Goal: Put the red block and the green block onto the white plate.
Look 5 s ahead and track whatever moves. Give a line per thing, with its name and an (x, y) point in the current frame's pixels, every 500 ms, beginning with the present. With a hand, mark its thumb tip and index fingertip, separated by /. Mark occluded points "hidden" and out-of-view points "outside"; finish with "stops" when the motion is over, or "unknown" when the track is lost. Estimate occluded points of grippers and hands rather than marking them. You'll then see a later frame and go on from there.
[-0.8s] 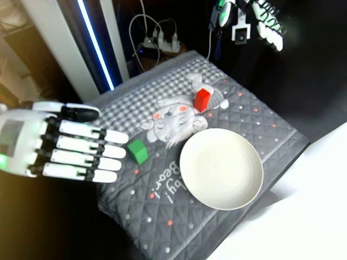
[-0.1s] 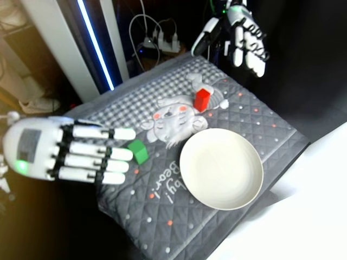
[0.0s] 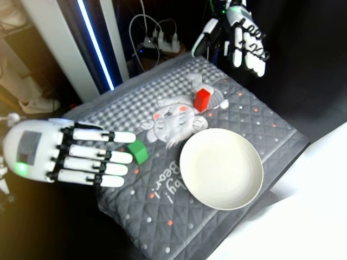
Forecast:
red block: (202, 100) (202, 100) (202, 100) (202, 100) (202, 100) (202, 100) (202, 100) (201, 100) (202, 99) (217, 101) (228, 116)
green block: (138, 152) (138, 152) (138, 152) (138, 152) (138, 152) (138, 152) (137, 151) (133, 149) (130, 147) hidden hidden
left robot hand: (103, 130)/(135, 138) (103, 132)/(137, 138) (115, 118)/(158, 117) (116, 122)/(162, 121) (123, 129)/(164, 136) (126, 133)/(163, 144) (129, 137)/(160, 148) (125, 140)/(153, 151) (123, 141)/(150, 150) (167, 137)/(192, 140) (200, 142)/(228, 148)
right robot hand: (194, 56)/(236, 66) (191, 64)/(228, 75) (189, 64)/(227, 75) (188, 67)/(223, 83) (188, 82)/(215, 105) (191, 90)/(211, 115) (193, 93)/(207, 113) (193, 94)/(202, 111) (194, 95)/(200, 108) (207, 94)/(215, 105) (218, 109)/(234, 117)

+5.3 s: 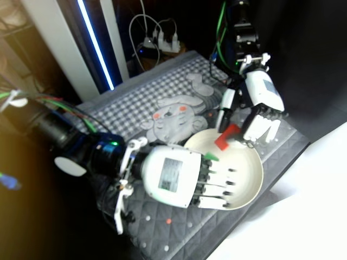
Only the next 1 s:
red block: (228, 136) (214, 147) (214, 147)
green block: (209, 164) (220, 187) (220, 187)
left robot hand: (200, 155)/(234, 170) (191, 108)/(244, 113) (108, 99)/(141, 105)
right robot hand: (220, 131)/(245, 139) (217, 90)/(285, 113) (217, 40)/(273, 45)

